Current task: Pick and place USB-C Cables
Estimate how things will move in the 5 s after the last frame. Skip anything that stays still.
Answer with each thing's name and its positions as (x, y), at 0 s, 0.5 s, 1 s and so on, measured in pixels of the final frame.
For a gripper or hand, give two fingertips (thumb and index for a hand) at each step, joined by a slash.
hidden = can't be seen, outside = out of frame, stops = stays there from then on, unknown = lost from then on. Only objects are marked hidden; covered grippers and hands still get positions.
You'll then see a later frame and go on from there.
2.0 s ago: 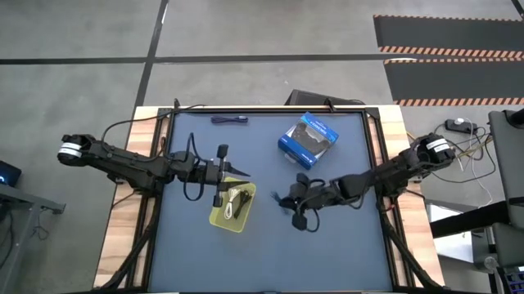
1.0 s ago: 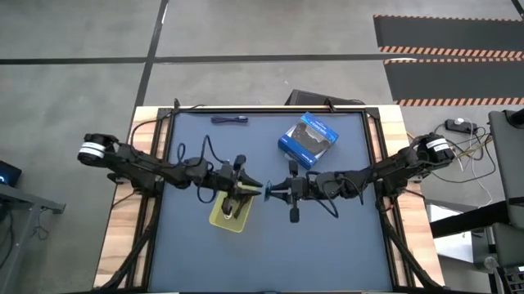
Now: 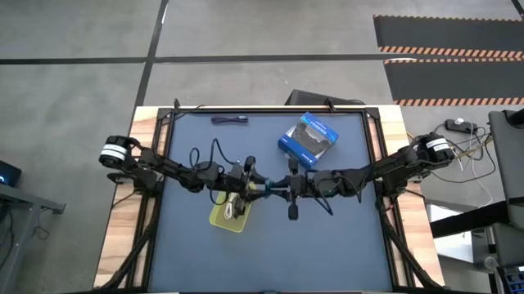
teal coiled USB-C cable: (268, 189) (268, 189) (269, 190) (257, 192) (246, 193) (236, 196) (232, 206) stops
robot's left gripper: (274, 184)/(273, 192) (273, 187)/(273, 188) (274, 189)/(274, 189) (269, 185)/(269, 186) (250, 183)/(250, 184) (244, 190)/(245, 190) (243, 197)/(243, 197) stops
robot's right gripper: (266, 189)/(267, 188) (266, 190)/(267, 186) (270, 192)/(271, 181) (297, 187)/(297, 177) (312, 187)/(313, 177) (315, 186)/(315, 177) (318, 173)/(319, 167) (320, 171)/(321, 167) stops

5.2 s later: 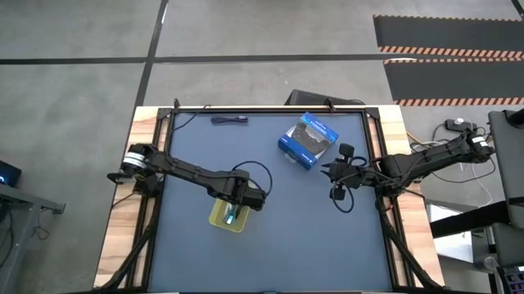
robot's left gripper: (241, 196)/(242, 196) (240, 197)/(241, 197) (240, 199)/(241, 199) (240, 199)/(240, 199) (240, 199)/(241, 199) (239, 198)/(242, 199) (239, 198)/(242, 200) (239, 197)/(243, 199) (242, 191)/(245, 193) (243, 176)/(245, 179) (240, 154)/(242, 158)

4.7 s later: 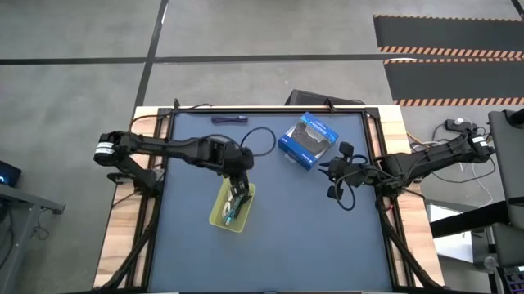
dark navy coiled USB-C cable: (229, 119) (229, 119) (229, 119) (229, 119) (229, 119) (229, 119) (229, 119) (229, 119) (230, 120) (241, 116) (262, 134)
human hand: outside outside outside (202, 287)/(199, 281) (195, 281)/(193, 269) (195, 281)/(192, 268) (195, 279)/(192, 266) (198, 278)/(195, 265) (199, 280)/(196, 268) (208, 288)/(213, 281) outside
robot's left gripper: (244, 171)/(245, 175) (235, 141)/(237, 144) (234, 137)/(236, 139) (232, 127)/(233, 130) (228, 109)/(228, 113) (230, 114)/(230, 116) (230, 113)/(230, 118) (232, 115)/(233, 121) (232, 119)/(232, 120) (243, 116)/(243, 116) (266, 124)/(266, 125)

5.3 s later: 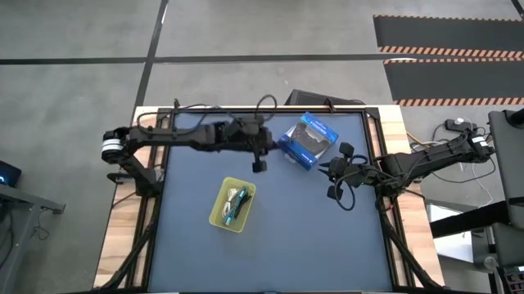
dark navy coiled USB-C cable: (275, 145) (285, 176) (275, 191) (239, 202) (229, 199) (230, 199) (231, 196) (233, 196) (234, 197) stops
robot's left gripper: (278, 144)/(278, 145) (290, 175)/(290, 176) (280, 192)/(280, 192) (239, 200)/(240, 200) (231, 197)/(232, 197) (233, 196)/(234, 196) (235, 194)/(236, 194) (236, 192)/(236, 192) (237, 195)/(237, 196) stops
robot's right gripper: (319, 169)/(320, 166) (316, 168)/(317, 166) (312, 166)/(312, 163) (309, 163)/(310, 160) stops

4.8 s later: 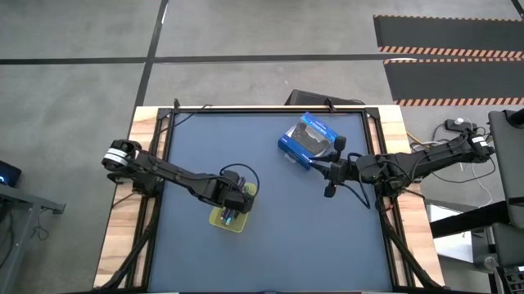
robot's left gripper: (236, 196)/(237, 197) (235, 200)/(236, 201) (234, 201)/(235, 201) (233, 200)/(237, 201) (235, 198)/(239, 200) (258, 198)/(258, 203) (261, 202)/(259, 207) (254, 186)/(254, 186) (225, 174)/(225, 174) (205, 172)/(205, 172) (204, 173)/(204, 173)
robot's right gripper: (309, 162)/(309, 159) (309, 162)/(309, 159) (309, 162)/(309, 159) (309, 162)/(309, 159) (309, 163)/(309, 160) (307, 169)/(308, 166) (306, 181)/(306, 178) (311, 165)/(311, 164) (328, 162)/(328, 162) (337, 158)/(337, 158) (338, 157)/(338, 157)

